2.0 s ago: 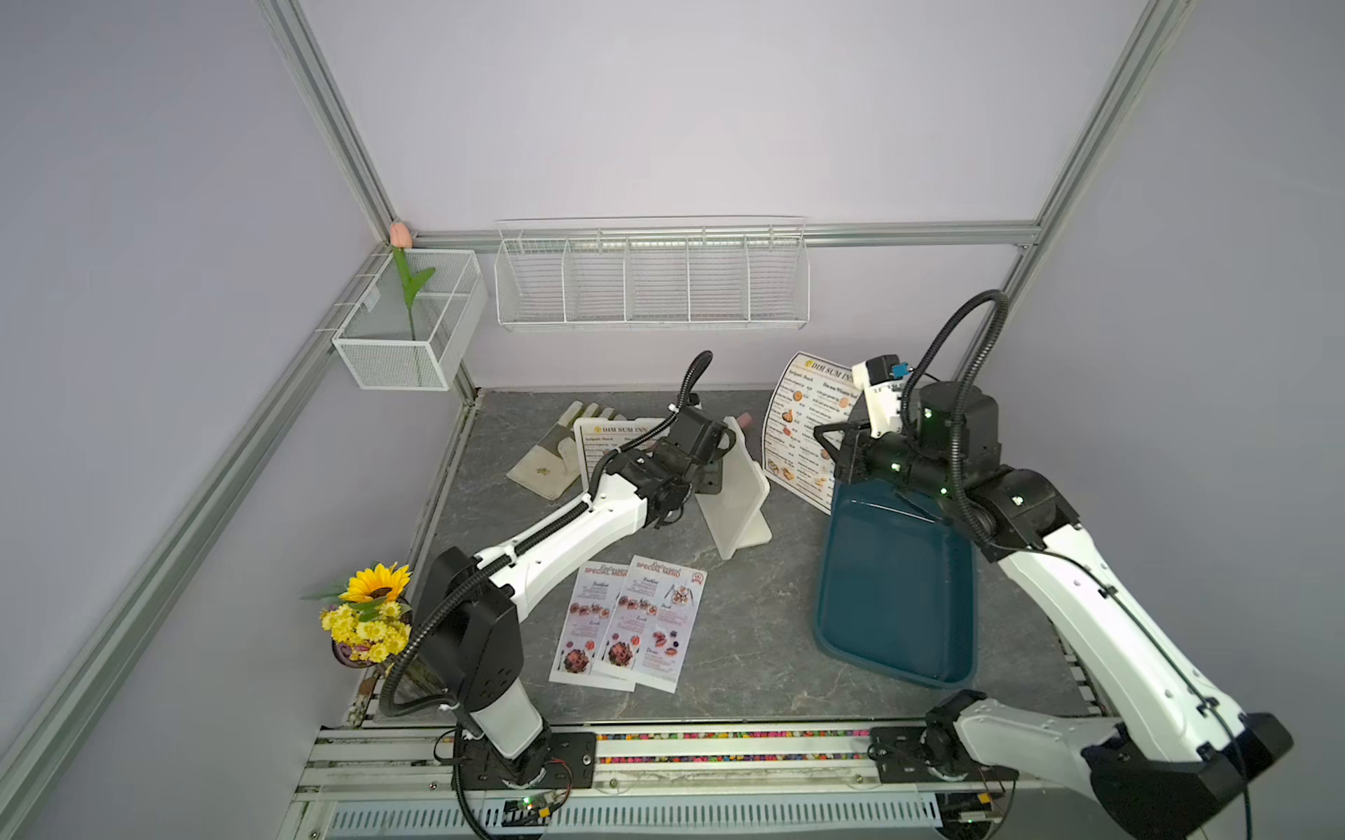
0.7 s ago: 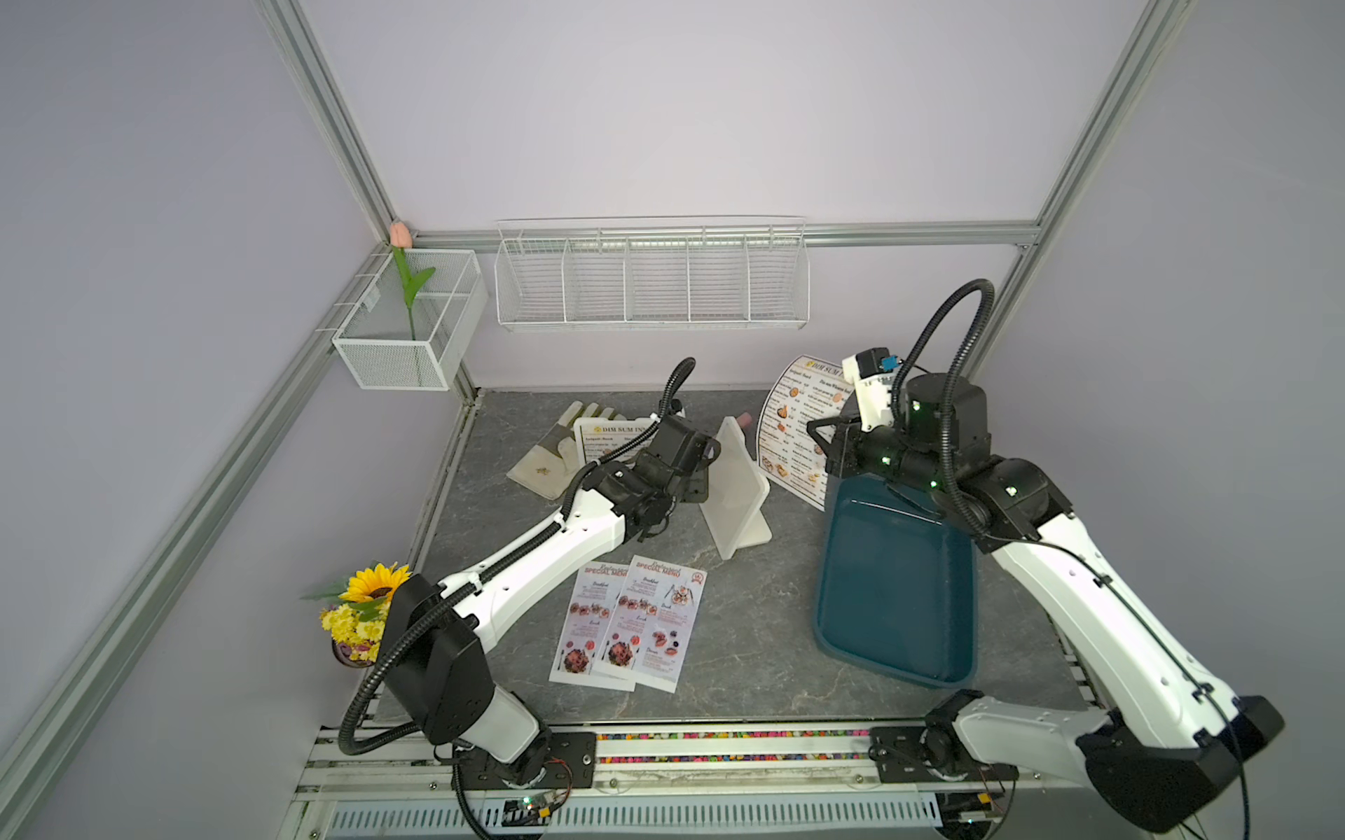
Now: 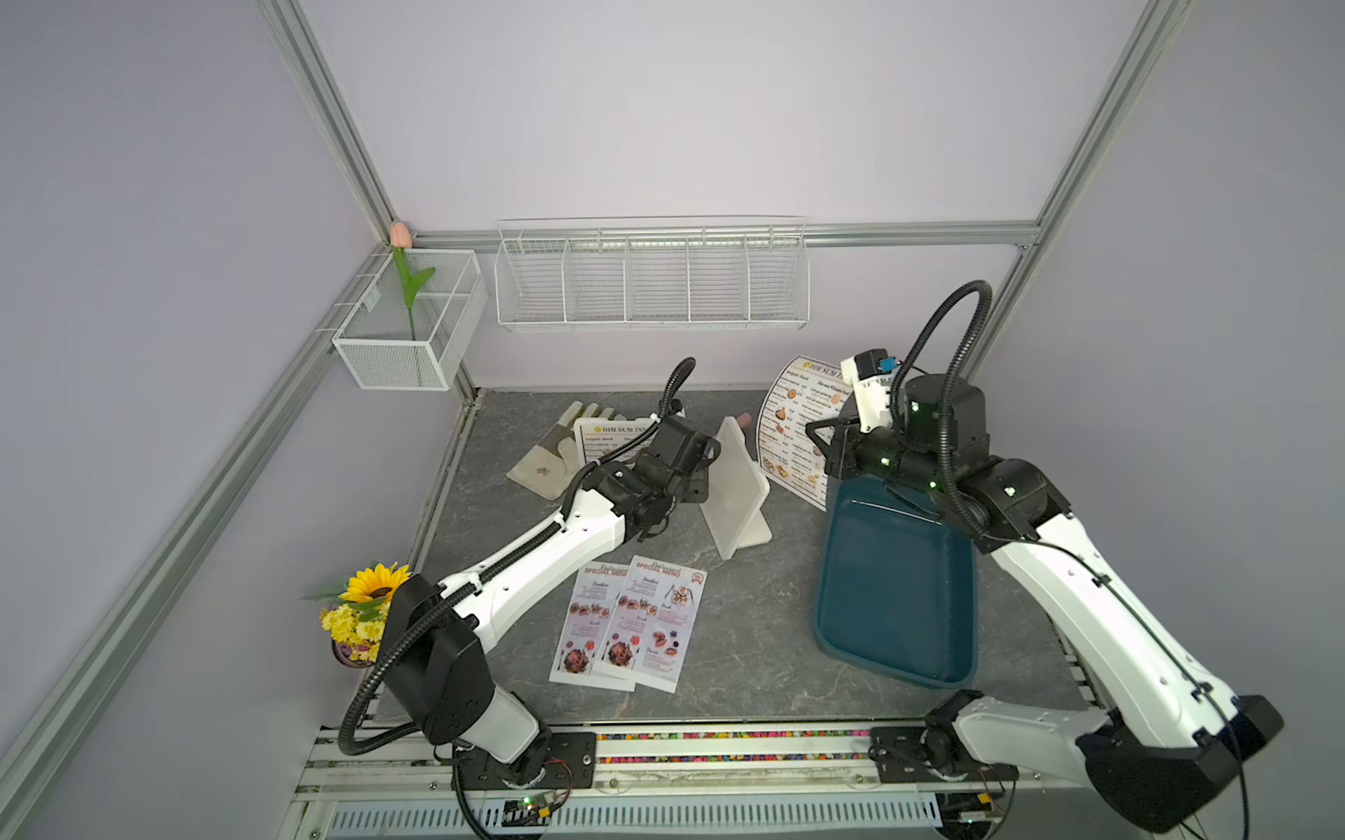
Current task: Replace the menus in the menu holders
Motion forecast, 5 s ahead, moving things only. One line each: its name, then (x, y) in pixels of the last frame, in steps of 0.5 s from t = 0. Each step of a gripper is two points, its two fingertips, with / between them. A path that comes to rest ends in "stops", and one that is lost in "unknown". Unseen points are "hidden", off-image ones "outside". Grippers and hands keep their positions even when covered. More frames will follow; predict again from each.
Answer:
dim sum menu sheet: (799, 430) (797, 435) (788, 441) (782, 430) (770, 421) stops
left gripper: (712, 441)/(719, 451) (712, 441)/(719, 451) (712, 441)/(719, 451) (692, 446)/(701, 459) stops
right gripper: (805, 430)/(809, 424) (803, 435)/(807, 428) (797, 437)/(801, 430) (792, 430)/(796, 424) (778, 423)/(782, 417) (763, 419)/(767, 412) (756, 424)/(761, 418) stops

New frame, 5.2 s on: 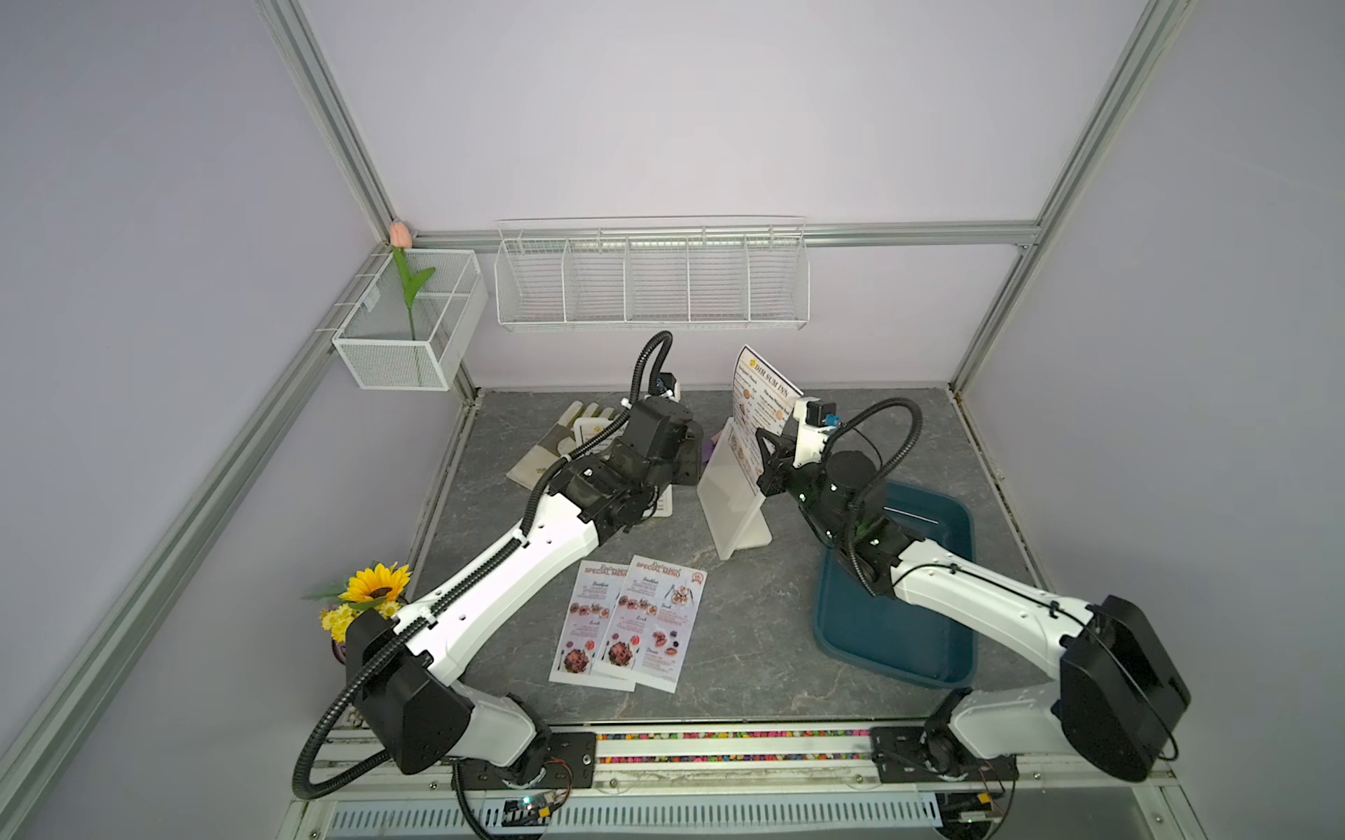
dim sum menu sheet: (761, 420) (763, 429) (753, 444) (750, 445) (750, 449) (748, 457) (746, 461) (743, 466) (740, 471) (737, 476) (735, 481)
right gripper: (754, 435)/(761, 428) (754, 436)/(761, 432) (756, 447)/(762, 441) (762, 444)/(770, 440) (768, 447)/(776, 443) (761, 461)/(769, 457) (762, 457)/(769, 453) (760, 465)/(766, 460) stops

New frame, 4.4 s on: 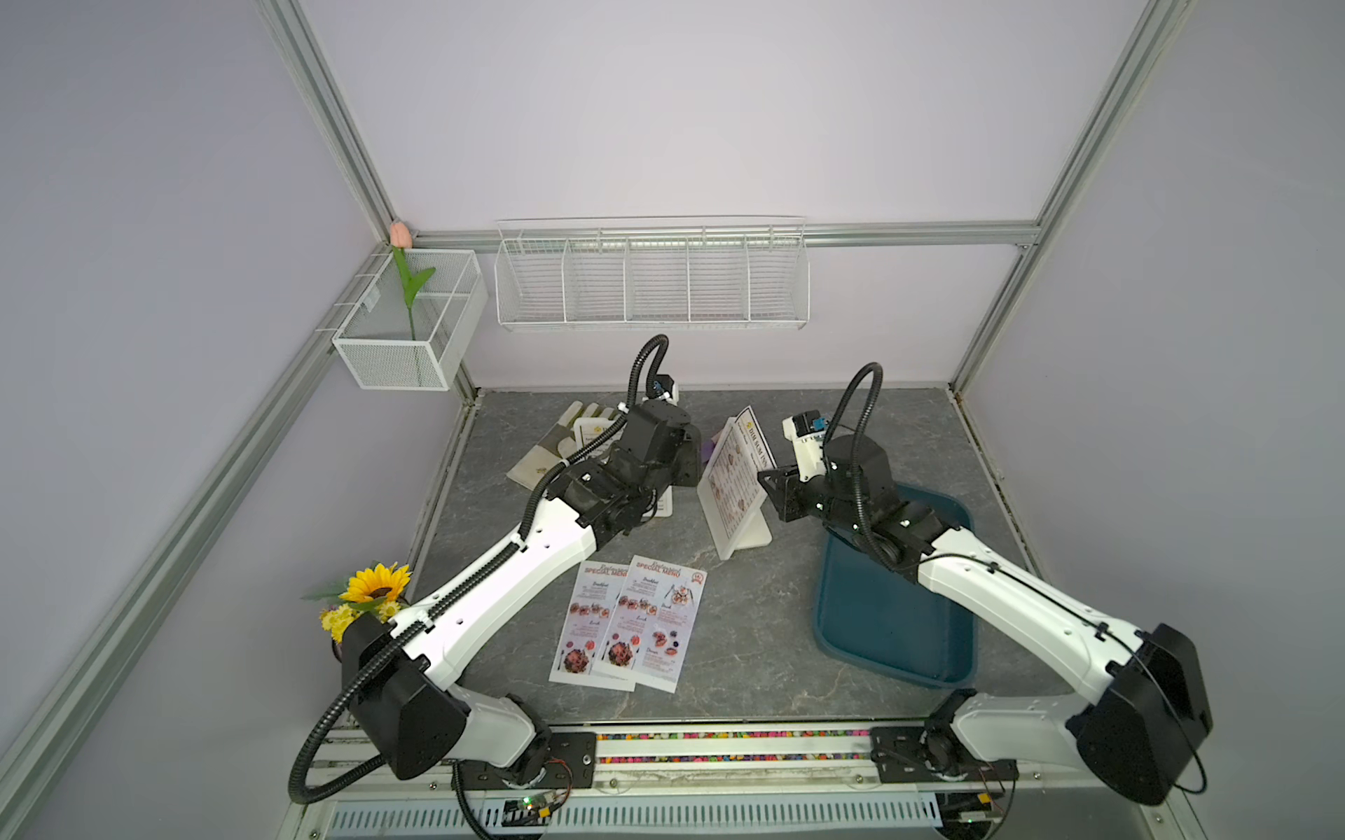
right gripper: (757, 479)/(761, 472) (754, 469)/(760, 462) (752, 462)/(758, 456) (750, 459)/(756, 453) (746, 437)/(752, 430) (746, 443)/(750, 437) (743, 445)/(747, 438) (740, 447)/(744, 441) (744, 445)/(750, 439) (744, 445)/(748, 439) (744, 463)/(750, 455)

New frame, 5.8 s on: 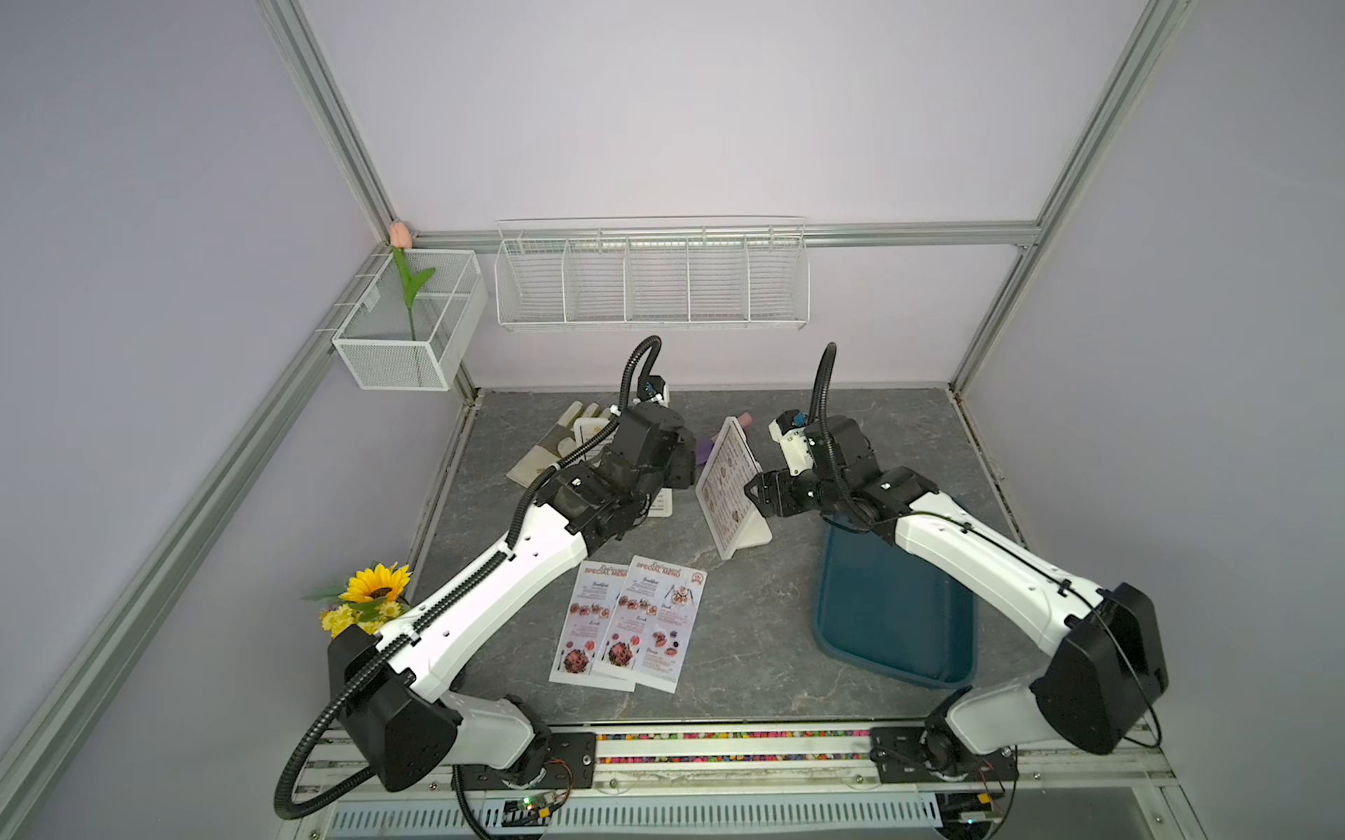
dim sum menu sheet: (731, 487) (748, 483) (761, 479) stops
white menu holder: (731, 491) (748, 484) (761, 479) stops
left gripper: (679, 441)/(689, 456) (677, 440)/(687, 455) (676, 438)/(687, 452) (683, 434)/(696, 445) (683, 433)/(696, 443) (682, 433)/(694, 443) (678, 429)/(691, 440) (612, 455)/(635, 461) (518, 494)/(557, 497) (524, 485)/(563, 495) (525, 485)/(563, 496)
right gripper: (744, 491)/(752, 481) (770, 477)/(777, 465) (785, 456)/(794, 444) (758, 418)/(779, 418) (731, 426)/(751, 426) (762, 423)/(784, 423) (789, 420)/(814, 420) (830, 452)/(857, 451) (887, 508)/(917, 506) (879, 520)/(910, 518) (876, 517)/(908, 515)

